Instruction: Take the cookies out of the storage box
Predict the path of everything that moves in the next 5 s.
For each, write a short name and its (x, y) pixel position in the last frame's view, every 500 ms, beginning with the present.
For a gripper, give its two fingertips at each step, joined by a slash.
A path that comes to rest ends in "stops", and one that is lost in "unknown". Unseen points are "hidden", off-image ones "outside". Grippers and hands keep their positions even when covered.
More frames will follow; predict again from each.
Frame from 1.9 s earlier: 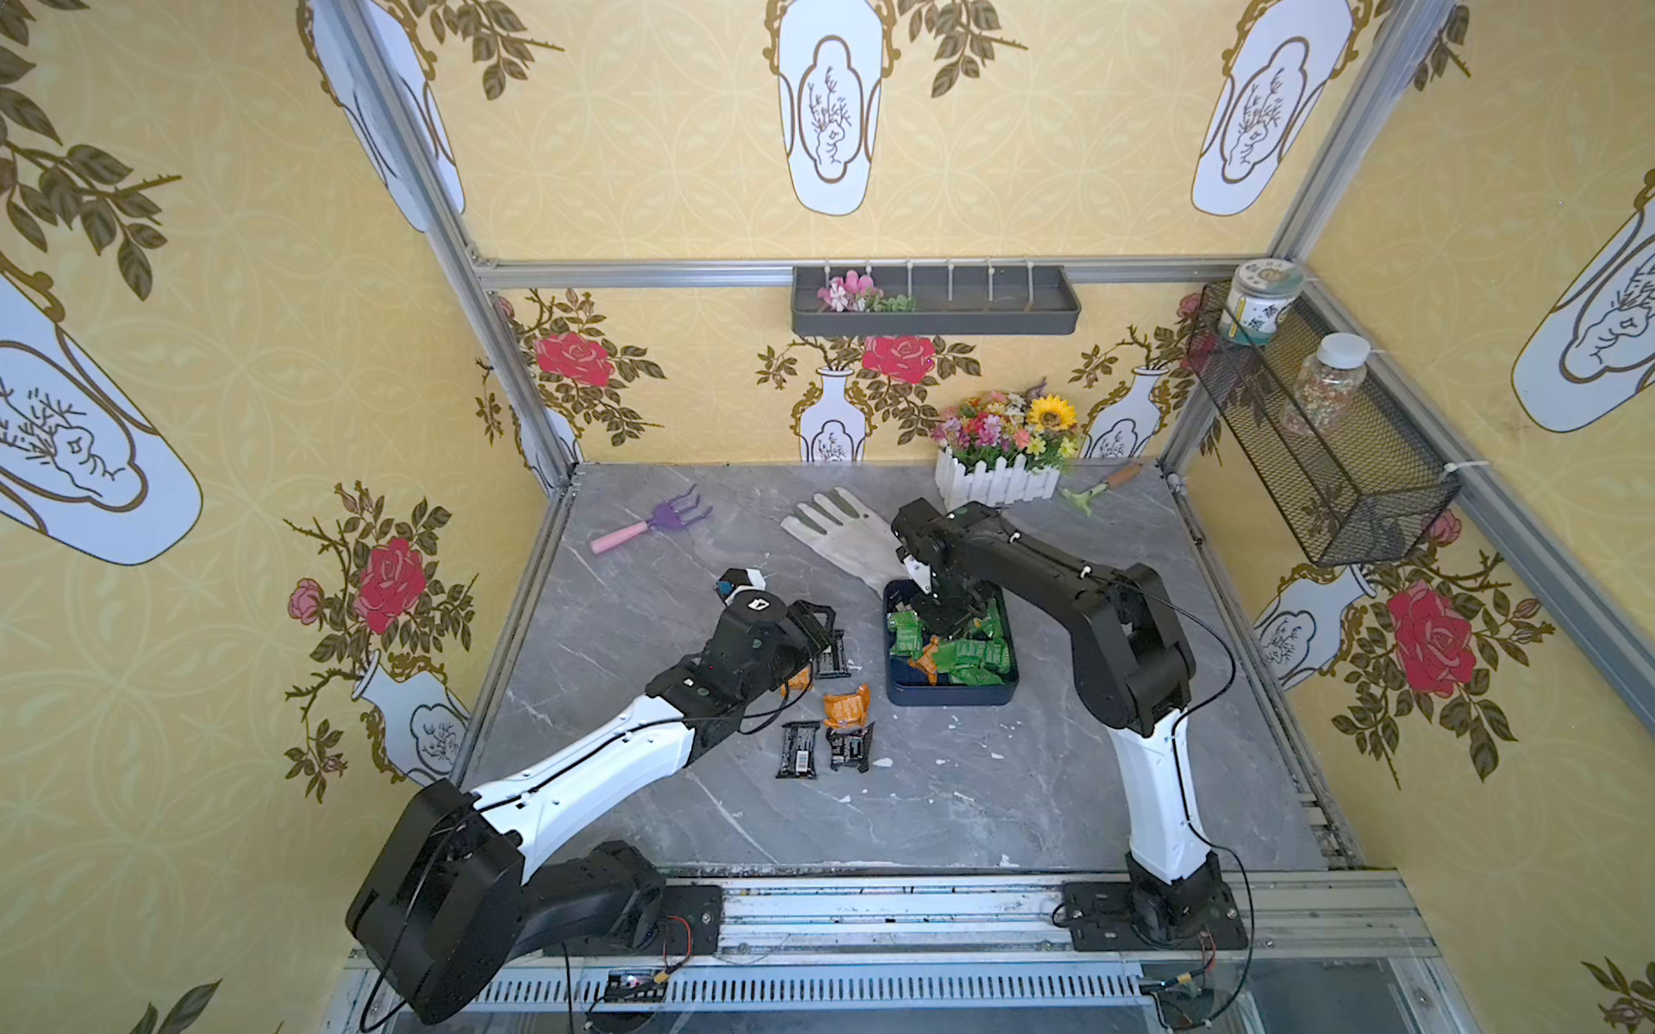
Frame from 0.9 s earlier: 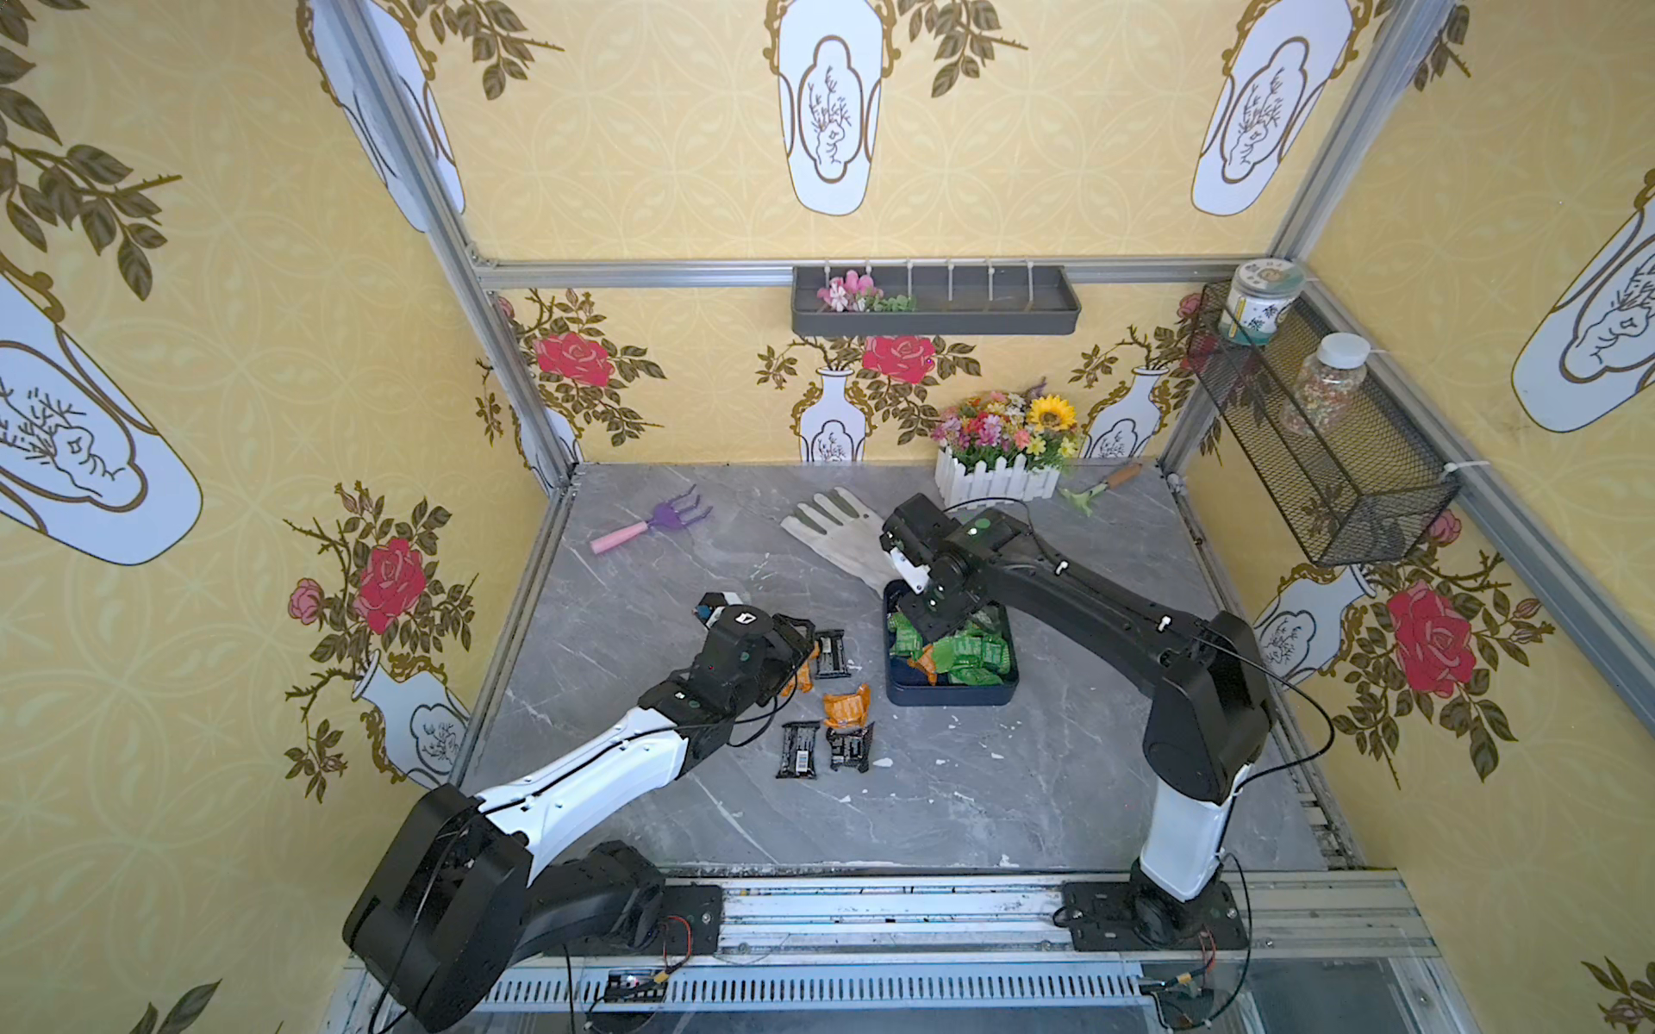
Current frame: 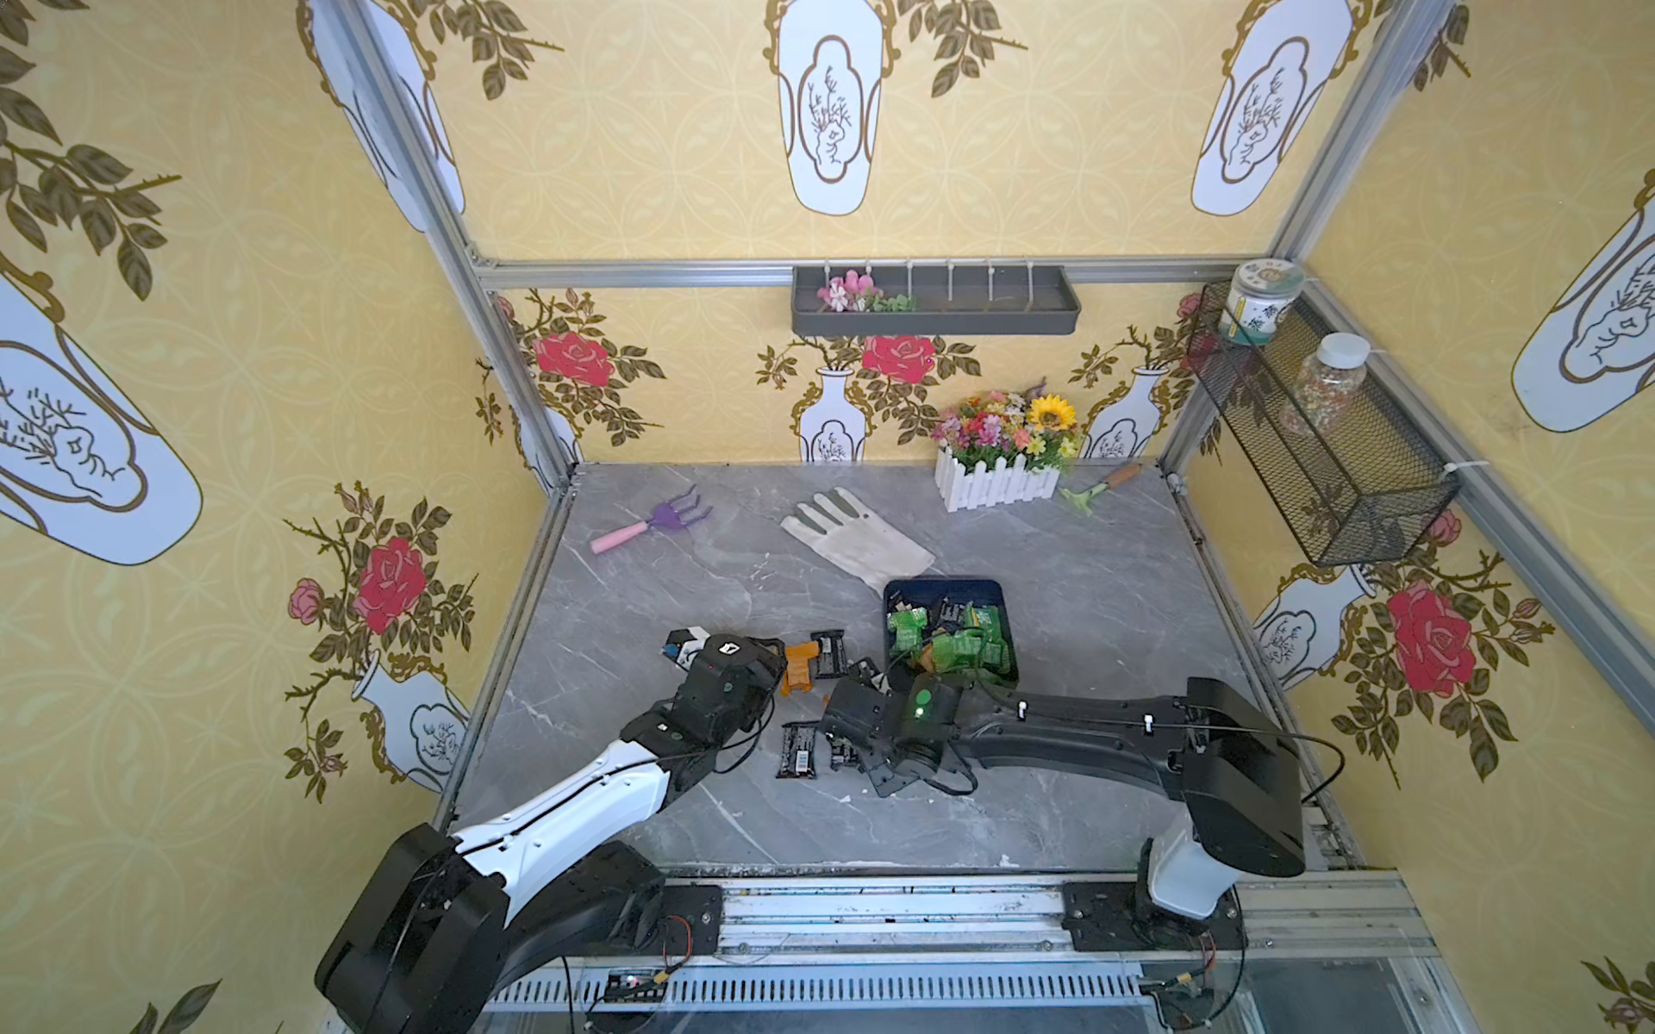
green cookie packet: (908, 628) (908, 628) (908, 628) (908, 628) (908, 628) (907, 628) (905, 627) (921, 620) (949, 607) (859, 643) (786, 675)
left gripper: (776, 667)/(781, 649) (782, 666)/(788, 648) (802, 653)/(809, 633) (828, 651)/(836, 631) (861, 662)/(872, 641) (870, 668)/(880, 647) (875, 673)/(885, 652) (878, 670)/(889, 649) (874, 646)/(884, 623) (791, 648)/(796, 625) (745, 657)/(745, 633)
right gripper: (874, 760)/(890, 750) (868, 757)/(893, 743) (896, 705)/(911, 683) (910, 665)/(920, 640) (910, 638)/(918, 615) (907, 635)/(914, 616) (907, 630)/(914, 617) (928, 626)/(933, 613) (954, 615)/(959, 602) (864, 647)/(869, 634) (789, 675)/(794, 662)

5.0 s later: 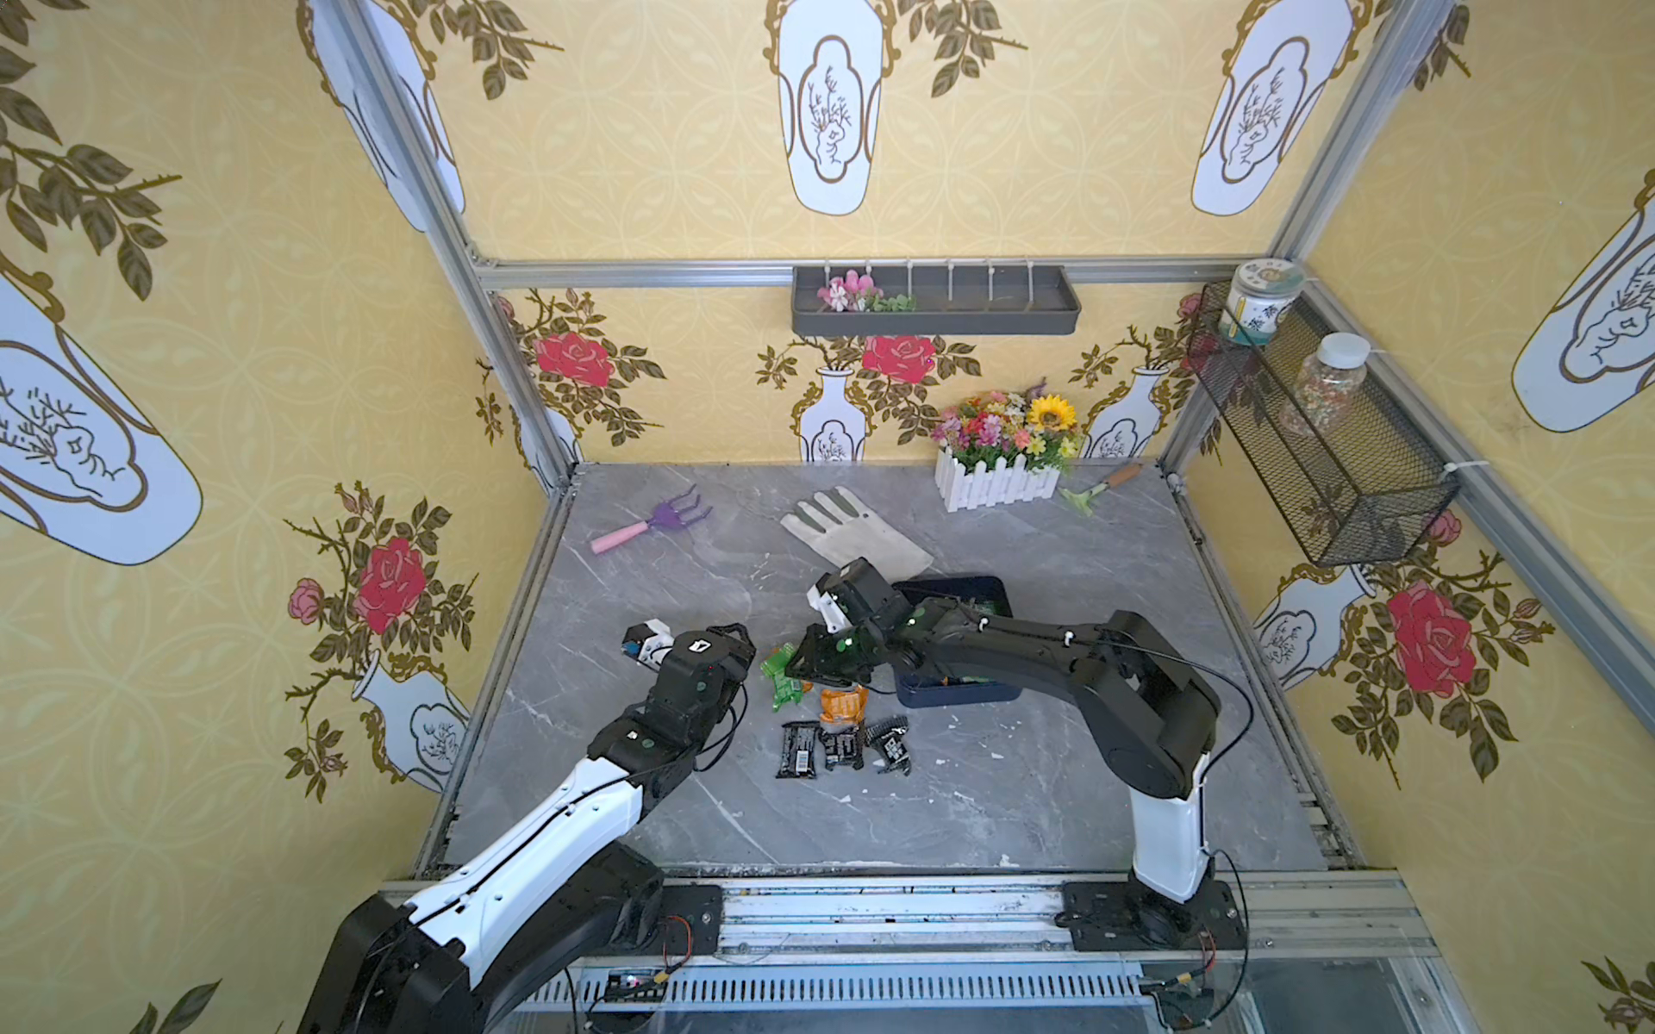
left gripper: (745, 657)/(745, 633) (739, 666)/(739, 643) (751, 666)/(753, 643) (774, 659)/(778, 638) (824, 658)/(831, 637) (869, 665)/(879, 645) (888, 676)/(898, 655) stops
right gripper: (789, 675)/(794, 662) (767, 684)/(774, 667) (794, 677)/(801, 656) (855, 659)/(861, 634) (927, 645)/(932, 619) (964, 638)/(979, 625) (963, 631)/(988, 629) (954, 625)/(982, 625) (949, 626)/(977, 624) (953, 631)/(980, 630) (959, 643)/(981, 641)

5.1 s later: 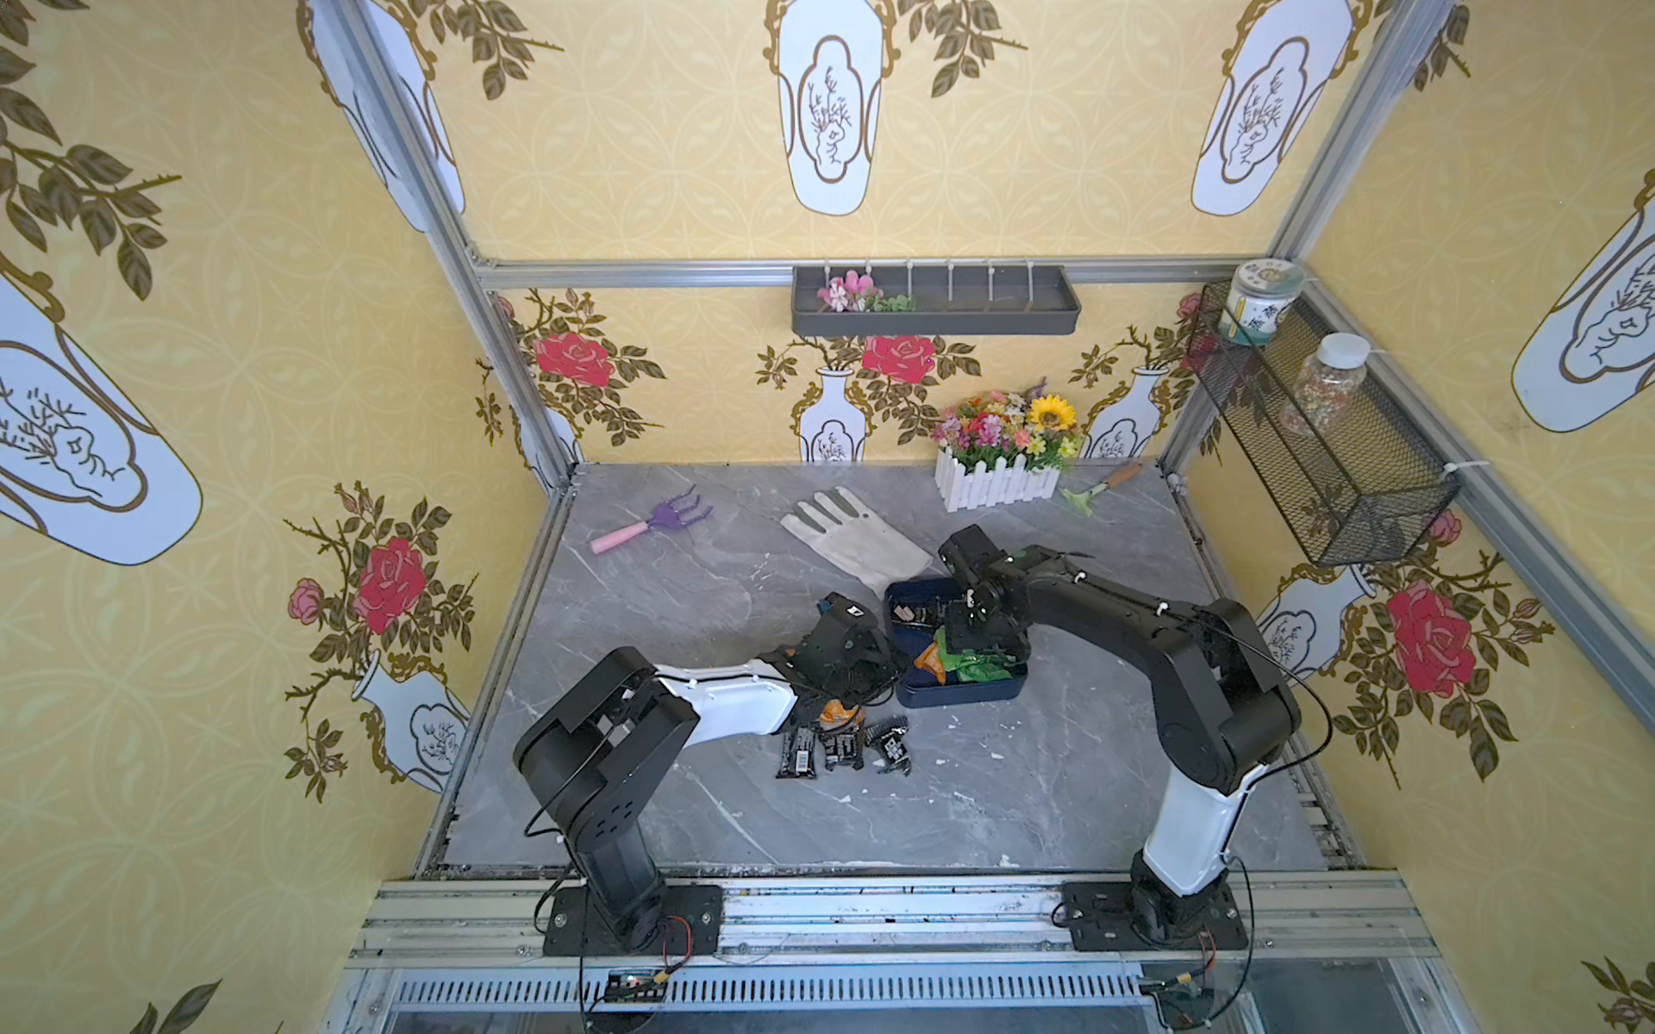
green cookie packet: (965, 646) (965, 646) (960, 634) (856, 663) (770, 720) (741, 760) stops
left gripper: (895, 680)/(905, 659) (895, 680)/(905, 659) (895, 651)/(903, 628) (798, 652)/(799, 627) (720, 662)/(713, 636) (696, 671)/(685, 645) (710, 665)/(701, 639) (757, 655)/(753, 629) (840, 651)/(846, 626) (912, 638)/(925, 621) (941, 628)/(962, 618)
right gripper: (959, 646)/(980, 644) (959, 644)/(975, 641) (957, 627)/(972, 624) (860, 662)/(869, 651) (776, 724)/(783, 710) (745, 767)/(754, 750) (756, 769)/(761, 745) (822, 740)/(822, 711) (957, 670)/(957, 641) (1028, 648)/(1032, 624) (1037, 641)/(1042, 618)

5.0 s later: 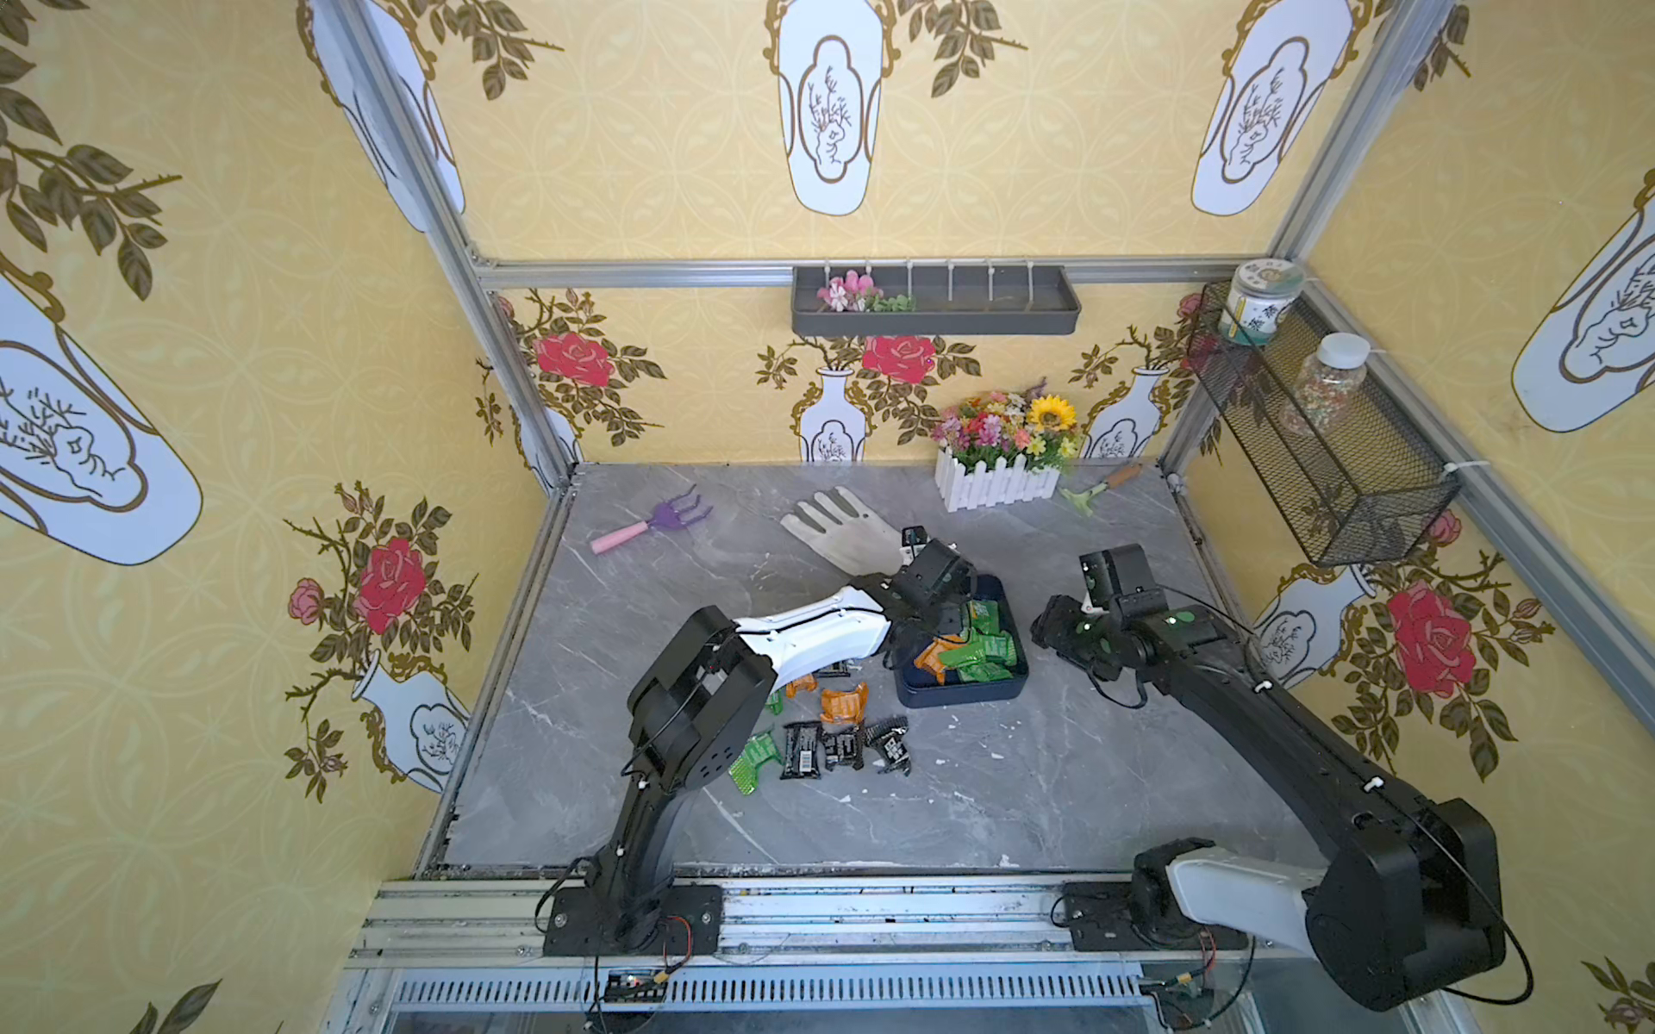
black cookie packet: (946, 613) (946, 613) (946, 613) (946, 613) (942, 603) (905, 593) (797, 602) (776, 615) (780, 621) (783, 626) hidden
left gripper: (941, 628)/(962, 618) (949, 623)/(975, 615) (948, 620)/(970, 614) (947, 618)/(965, 613) (937, 608)/(952, 603) (900, 598)/(915, 590) (791, 607)/(807, 597) (768, 620)/(783, 610) (766, 613)/(788, 601) (800, 619)/(821, 603) (872, 648)/(885, 627)
right gripper: (1037, 641)/(1042, 618) (1027, 636)/(1032, 613) (1025, 637)/(1031, 614) (1024, 638)/(1029, 615) (1026, 638)/(1032, 615) (1027, 638)/(1032, 615) (1016, 636)/(1021, 613) (1014, 636)/(1019, 613) (992, 637)/(997, 613) (966, 634)/(977, 613) (944, 623)/(968, 612)

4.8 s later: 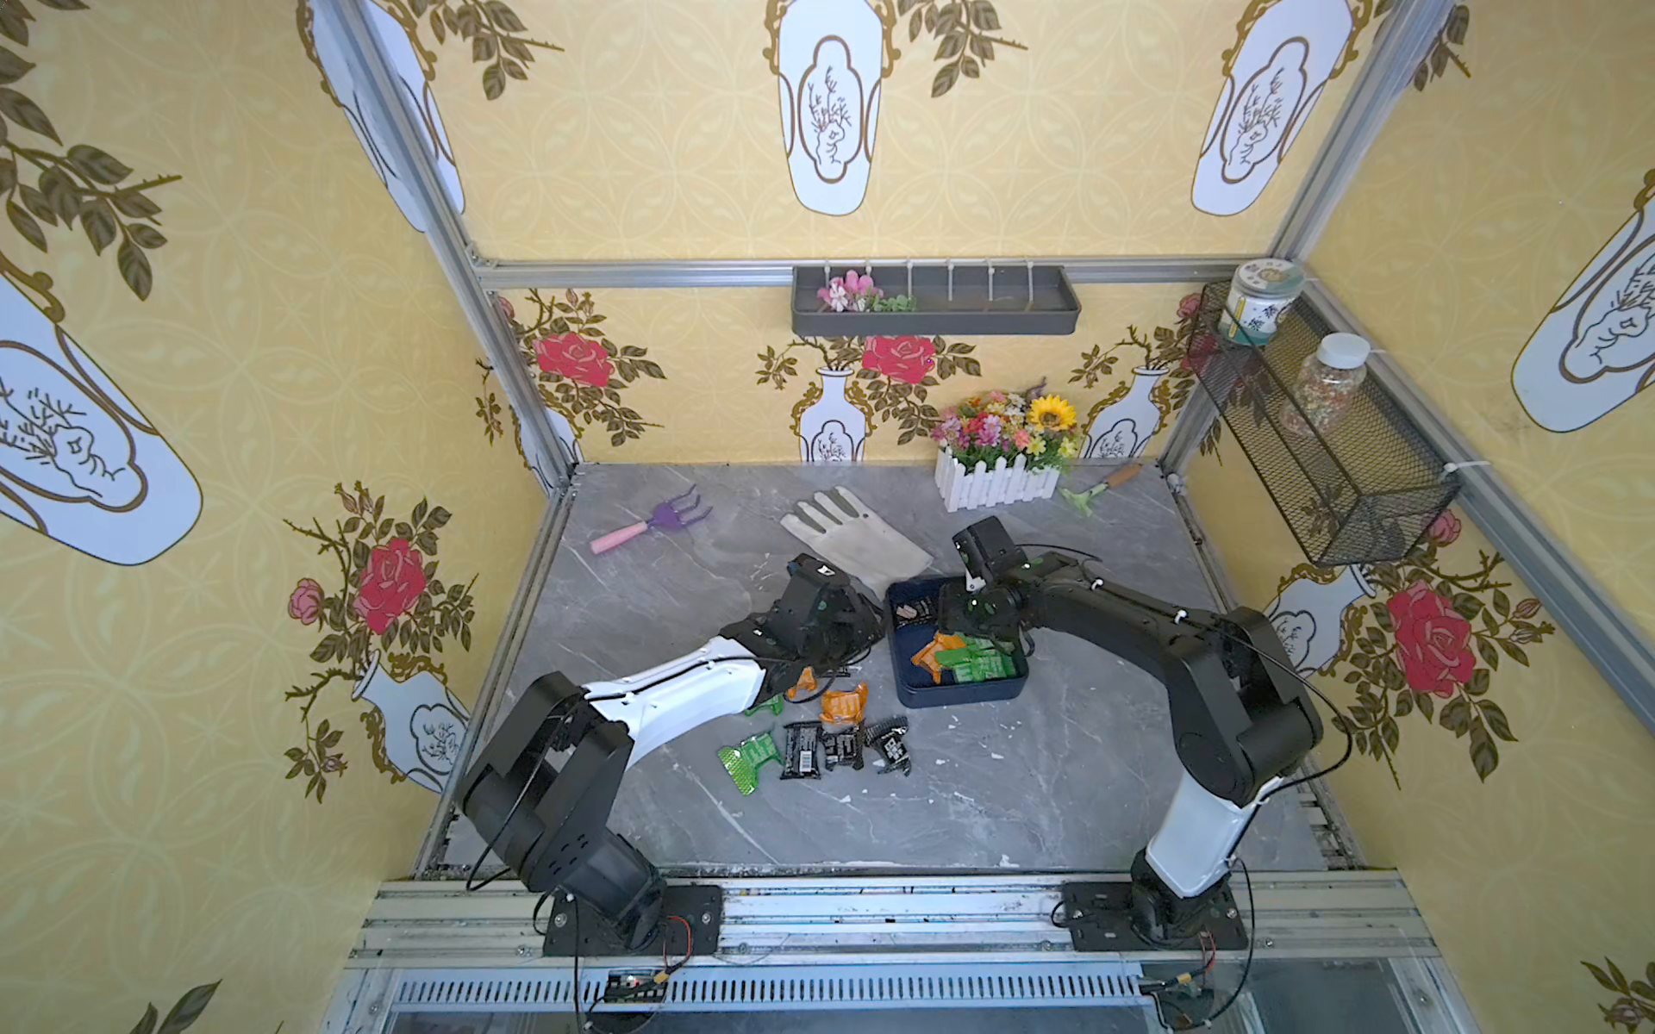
left gripper: (869, 641)/(882, 620) (879, 662)/(892, 641) (882, 668)/(893, 647) (882, 665)/(895, 644) (878, 656)/(891, 635) (870, 650)/(883, 629) (858, 651)/(871, 630) (859, 647)/(872, 626) (883, 645)/(898, 626) (925, 645)/(946, 632) (917, 633)/(946, 617)
right gripper: (944, 626)/(965, 613) (944, 618)/(975, 610) (955, 614)/(976, 607) (959, 607)/(975, 601) (951, 637)/(967, 631) (933, 716)/(949, 711) (924, 755)/(940, 750) (920, 758)/(944, 753) (954, 731)/(976, 718) (1026, 677)/(1034, 649) (1021, 677)/(1029, 649)

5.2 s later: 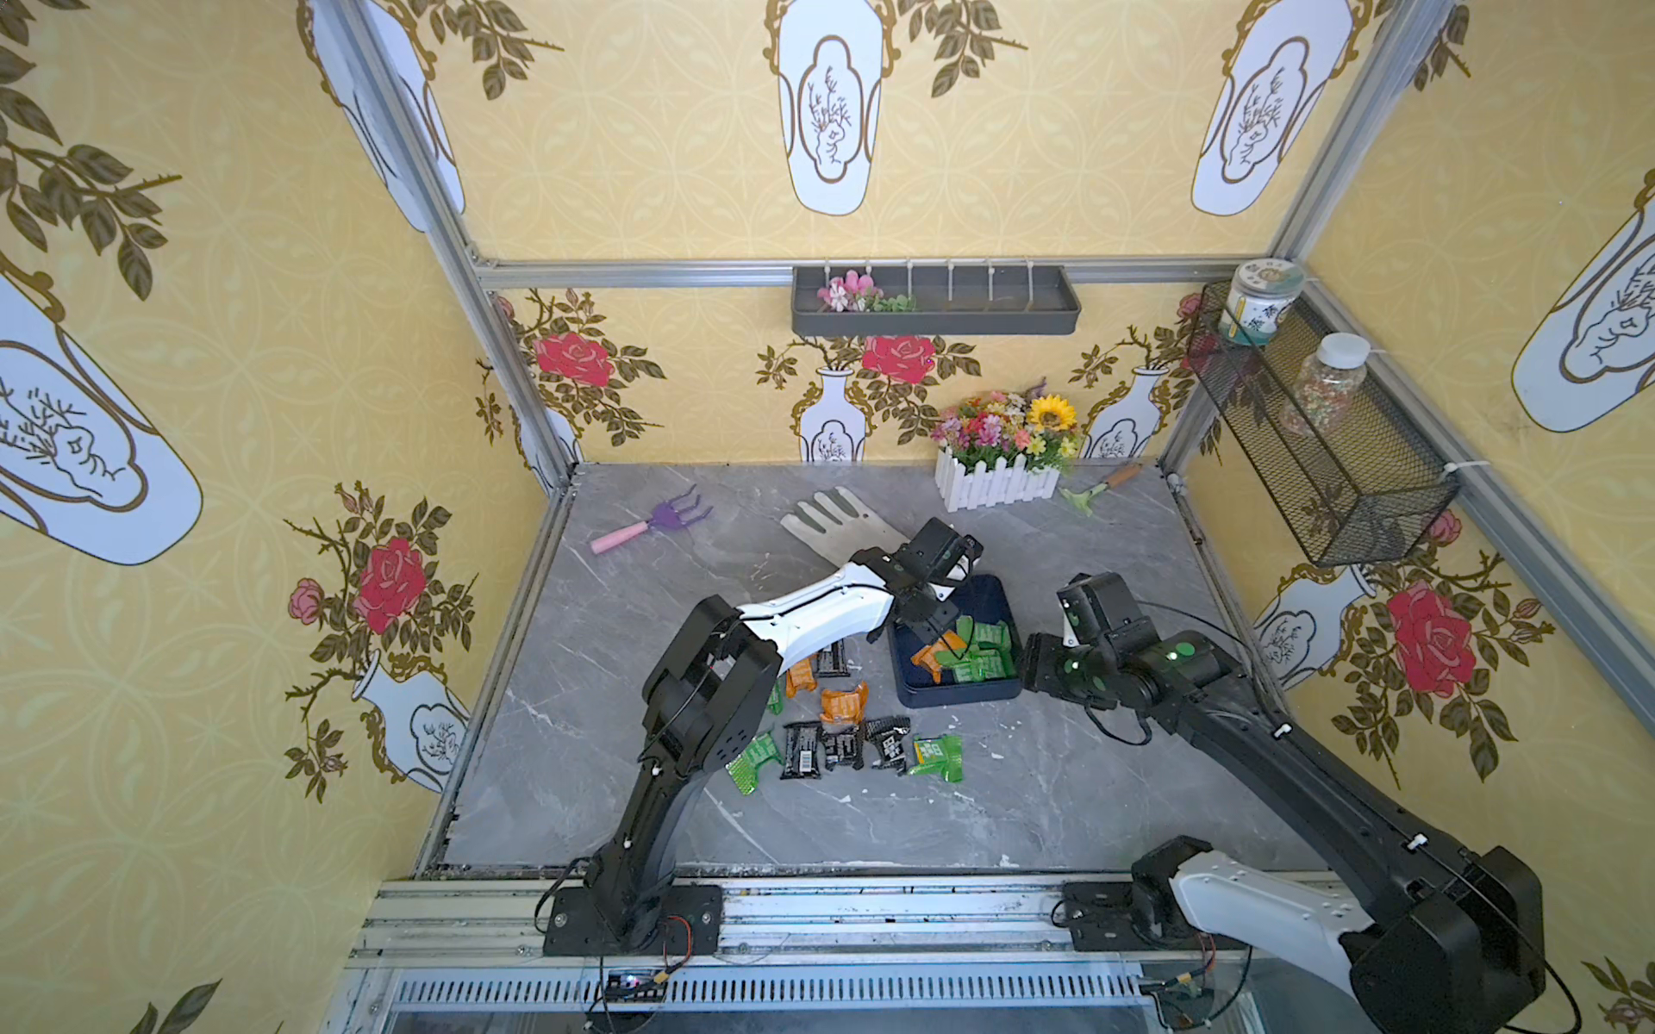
black cookie packet: hidden (918, 618) (921, 617) (925, 616) (930, 613) (927, 600) (865, 635) (788, 683) (727, 721) hidden hidden
left gripper: (913, 633)/(941, 615) (913, 626)/(932, 613) (915, 622)/(930, 612) (917, 621)/(933, 610) (922, 618)/(938, 608) (919, 605)/(935, 595) (857, 640)/(874, 630) (780, 686)/(799, 678) (716, 719)/(745, 708) (804, 666)/(820, 645) (854, 676)/(871, 653)
right gripper: (1021, 677)/(1029, 649) (1021, 677)/(1029, 649) (1022, 677)/(1030, 649) (1024, 677)/(1031, 649) (1026, 677)/(1034, 649) (1027, 673)/(1034, 645) (1019, 671)/(1026, 641) (1009, 669)/(1017, 638) (998, 664)/(1006, 636) (957, 662)/(961, 634) (962, 666)/(962, 637)

